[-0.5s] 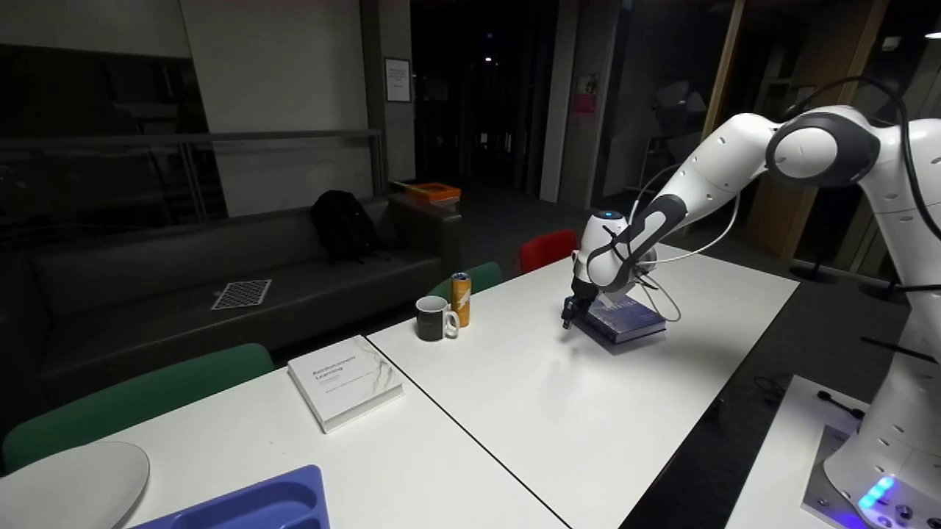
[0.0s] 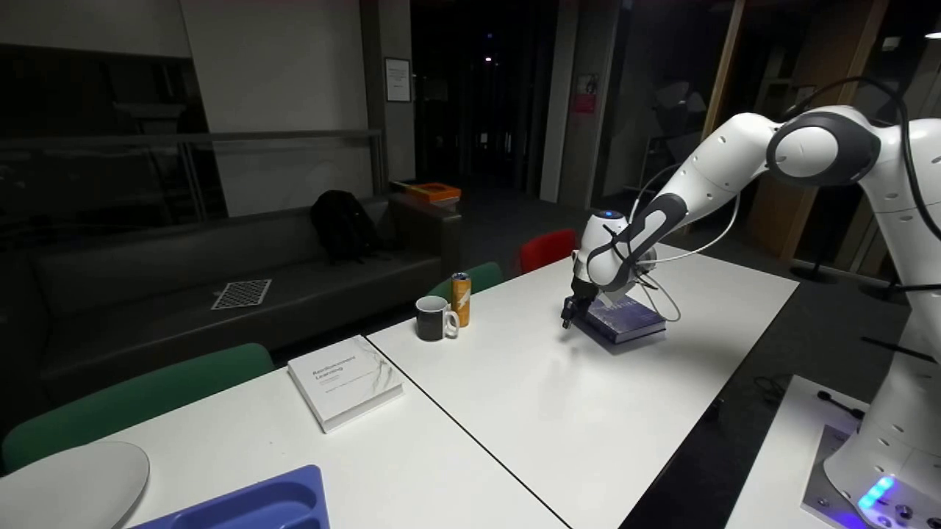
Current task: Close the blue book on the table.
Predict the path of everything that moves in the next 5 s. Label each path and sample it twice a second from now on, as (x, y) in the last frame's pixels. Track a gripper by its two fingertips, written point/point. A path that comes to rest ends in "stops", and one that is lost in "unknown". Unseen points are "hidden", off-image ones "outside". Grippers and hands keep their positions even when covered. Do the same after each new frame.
gripper: (581, 315)/(566, 327) (580, 318)/(564, 331) (581, 320)/(562, 331) (582, 323)/(562, 332) (586, 324)/(565, 333) (589, 323)/(569, 331) (592, 325)/(571, 333) (593, 328)/(571, 336) (595, 328)/(572, 335) (598, 328)/(575, 335) (603, 330)/(580, 336)

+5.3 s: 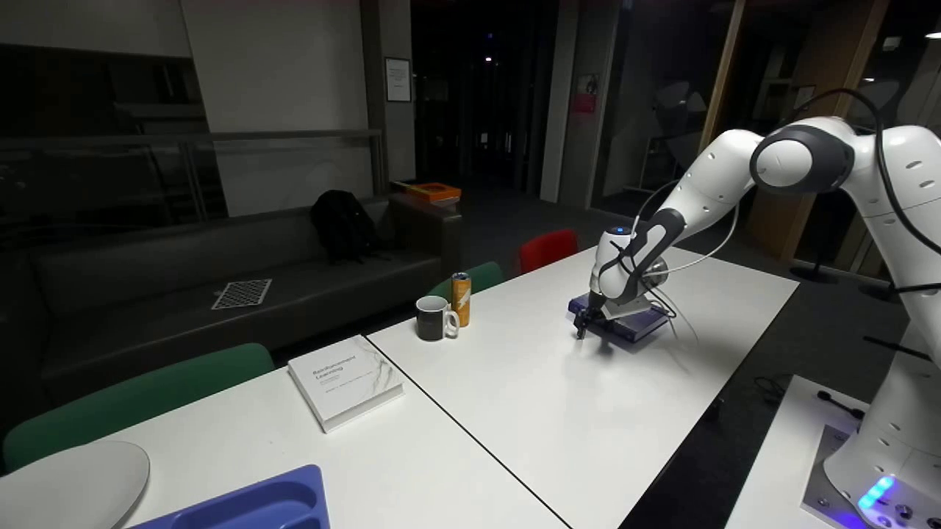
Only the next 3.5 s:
gripper: (605, 330)/(581, 337) (604, 327)/(581, 334) (604, 314)/(581, 320) (618, 289)/(593, 293) (642, 273)/(617, 276) (666, 271)/(641, 275) (675, 271)/(651, 275) unknown

